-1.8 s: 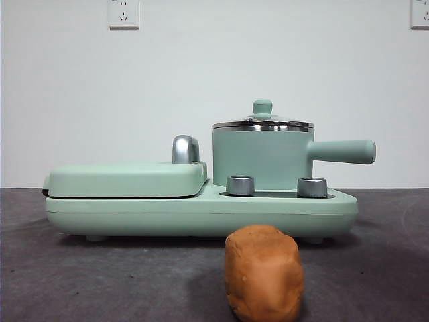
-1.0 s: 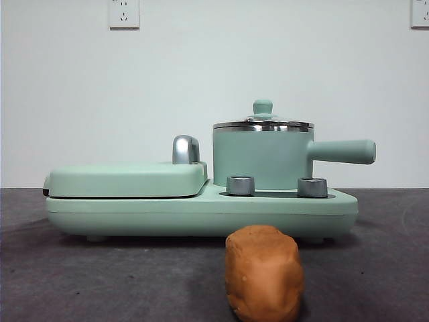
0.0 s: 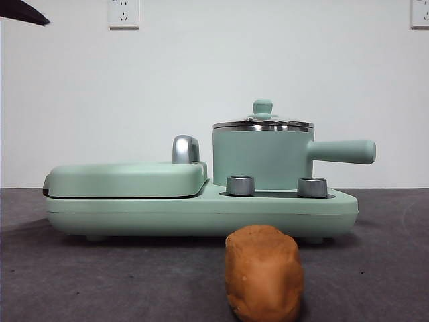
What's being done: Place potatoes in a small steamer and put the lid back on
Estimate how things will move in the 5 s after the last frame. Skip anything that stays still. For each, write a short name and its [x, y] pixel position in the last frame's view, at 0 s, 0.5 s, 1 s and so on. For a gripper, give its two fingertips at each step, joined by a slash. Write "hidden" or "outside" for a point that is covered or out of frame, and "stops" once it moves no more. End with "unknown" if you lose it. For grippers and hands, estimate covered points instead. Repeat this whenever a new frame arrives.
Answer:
glass lid with green knob: [263, 117] [263, 117] [263, 117] [263, 117] [263, 117] [263, 117] [263, 116] [247, 74] [211, 49] [183, 50] [160, 55]
left gripper: [50, 23]/[57, 0] [119, 16]/[139, 0] [185, 42]/[214, 19] [233, 74]/[266, 54] [251, 103]/[286, 94] [258, 111]/[283, 109] [257, 109]/[277, 107] [242, 62]/[261, 58] [208, 35]/[226, 31] [180, 36]/[198, 33] [157, 41]/[175, 40]
right gripper: outside outside outside outside outside outside outside outside [295, 20]/[374, 81] [230, 122]/[325, 163] [213, 209]/[300, 225]

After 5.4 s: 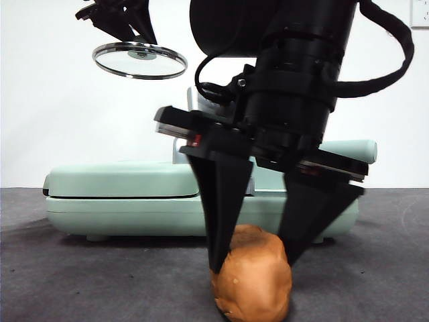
glass lid with green knob: [140, 59] [130, 60] [125, 61] [125, 61] [125, 61] [125, 62] [127, 64] [141, 63] [192, 51] [243, 64] [257, 88]
orange-brown potato: [252, 275] [250, 218] [255, 74] [260, 110] hidden hidden hidden hidden hidden hidden hidden
left gripper: [138, 46]/[156, 45] [128, 47]/[146, 46] [123, 48]/[142, 47] [123, 48]/[141, 47] [123, 48]/[141, 47] [123, 48]/[142, 47] [125, 49]/[144, 48] [138, 47]/[157, 46] [188, 33]/[207, 32] [241, 48]/[260, 46] [255, 75]/[274, 73]
right gripper: [215, 272]/[287, 266] [221, 209]/[282, 199] [237, 67]/[276, 73] [246, 104]/[277, 109] [246, 134]/[276, 136] [236, 90]/[279, 104] [261, 25]/[304, 42] [349, 0]/[391, 9] outside outside outside

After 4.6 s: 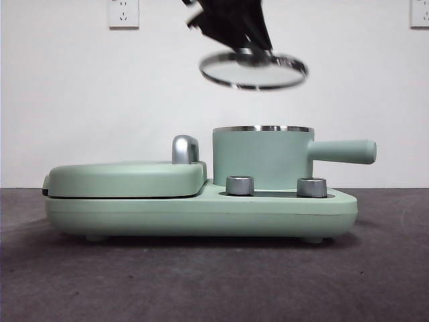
glass lid with green knob: [253, 69] [259, 93] [264, 112] [266, 114] [266, 117] [264, 117] [265, 117] [265, 117] [264, 116] stops
left gripper: [252, 54]/[271, 51] [256, 81]/[275, 79] [260, 102]/[279, 100] [261, 106]/[281, 103] [259, 110]/[279, 109] stops

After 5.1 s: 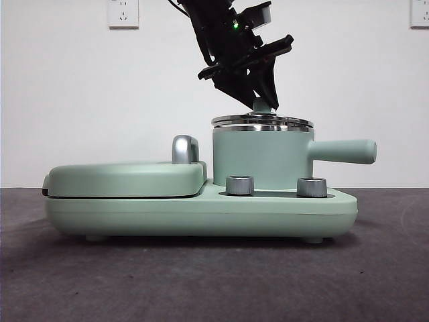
left gripper: [256, 111]/[277, 110] [258, 111]/[278, 111] [251, 110]/[283, 105] [164, 54]/[192, 39] [71, 33]/[98, 0] outside outside outside outside outside outside

